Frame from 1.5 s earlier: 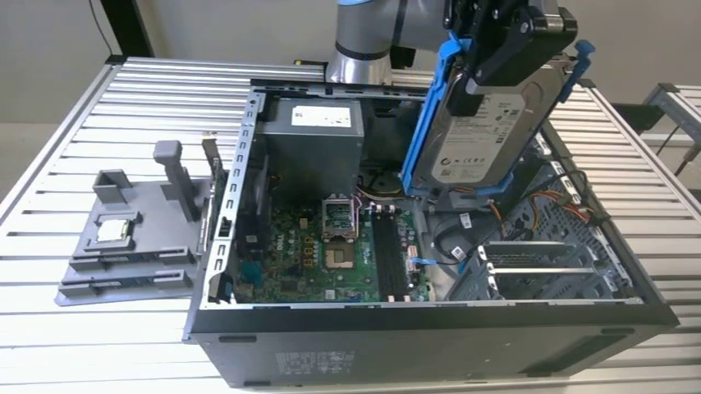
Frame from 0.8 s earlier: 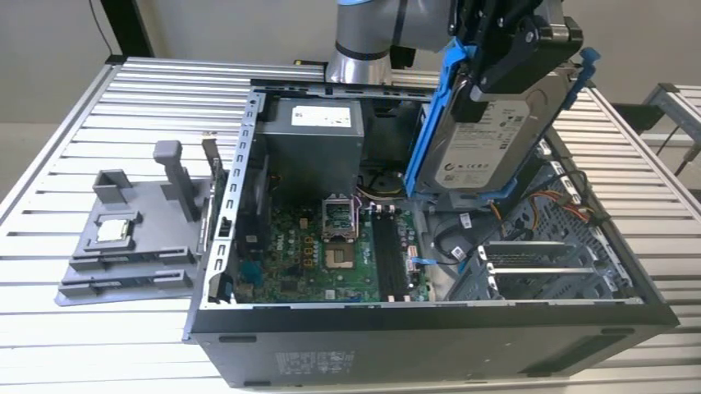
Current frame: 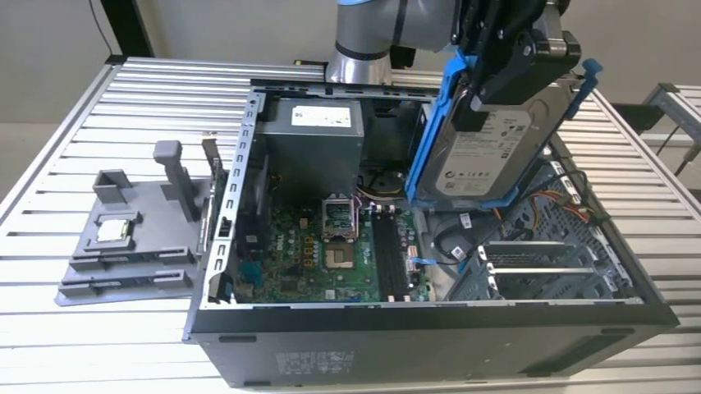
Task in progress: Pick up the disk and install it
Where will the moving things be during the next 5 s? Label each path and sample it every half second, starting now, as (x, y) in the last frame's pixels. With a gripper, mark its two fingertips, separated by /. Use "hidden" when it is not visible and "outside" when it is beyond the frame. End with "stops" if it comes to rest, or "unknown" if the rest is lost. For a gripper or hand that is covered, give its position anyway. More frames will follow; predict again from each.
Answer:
hard disk in blue caddy: (490, 139) (490, 140) (491, 141) (497, 141) (508, 144) (521, 149) (539, 158) (556, 167) (565, 171) (571, 174) (580, 181)
gripper: (467, 118)/(467, 118) (467, 119)/(467, 119) (468, 119)/(468, 119) (475, 119)/(475, 119) (483, 118)/(483, 118) (499, 126)/(499, 126) (519, 134)/(519, 134) (537, 144)/(537, 144) (550, 151)/(550, 151) (556, 155)/(556, 155) (571, 163)/(571, 163)

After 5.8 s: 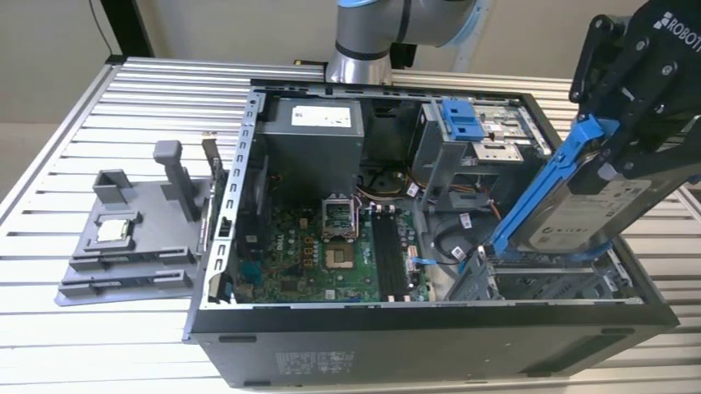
hard disk in blue caddy: (594, 193) (591, 197) (588, 202) (584, 206) (579, 211) (573, 217) (570, 219) (569, 220) (569, 221) (556, 234) (541, 251)
gripper: (580, 173)/(580, 173) (576, 179)/(576, 179) (573, 183)/(573, 183) (568, 190)/(568, 190) (562, 197)/(562, 197) (557, 204)/(557, 204) (554, 208)/(554, 208) (553, 208)/(553, 208) (553, 209)/(553, 209) (553, 209)/(553, 209) (540, 165)/(584, 242)

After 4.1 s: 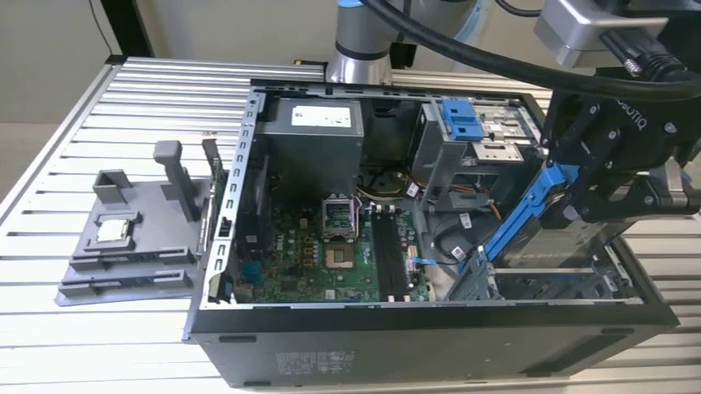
hard disk in blue caddy: (568, 221) (553, 238) (538, 254) (523, 271) (510, 285) stops
gripper: (553, 209)/(553, 209) (553, 209)/(553, 209) (540, 165)/(584, 242) (540, 166)/(584, 243) (539, 166)/(583, 243) (544, 170)/(588, 246) (557, 174)/(601, 248) stops

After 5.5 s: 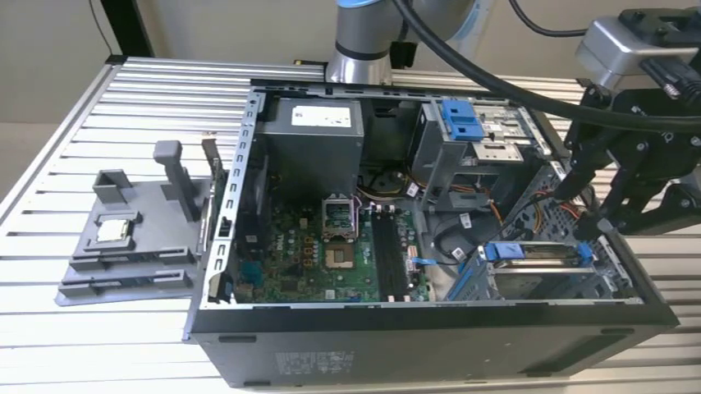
gripper: (567, 172)/(613, 243) (574, 175)/(621, 245) (568, 174)/(614, 242) (571, 174)/(618, 241) (571, 174)/(618, 240) (572, 175)/(621, 240) (571, 176)/(620, 241) (581, 202)/(597, 222) (587, 215)/(587, 215) stops

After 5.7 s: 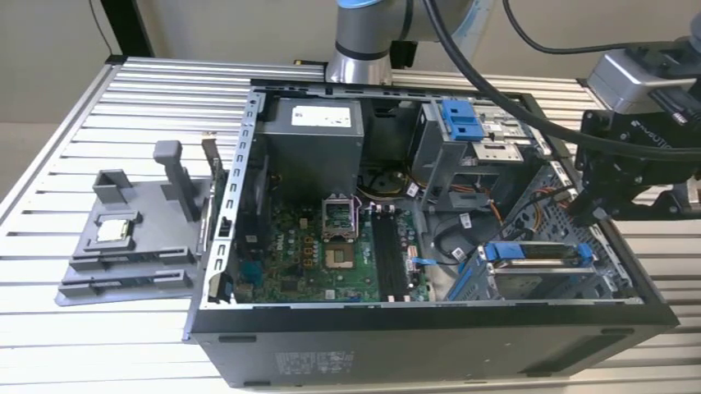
gripper: (586, 215)/(586, 215) (578, 216)/(578, 216) (573, 217)/(573, 217) (572, 218)/(572, 218) (571, 220)/(571, 220) (569, 224)/(569, 224) (563, 228)/(563, 228) (567, 232)/(567, 232) (567, 233)/(567, 233) (565, 237)/(565, 237) (564, 239)/(564, 239)

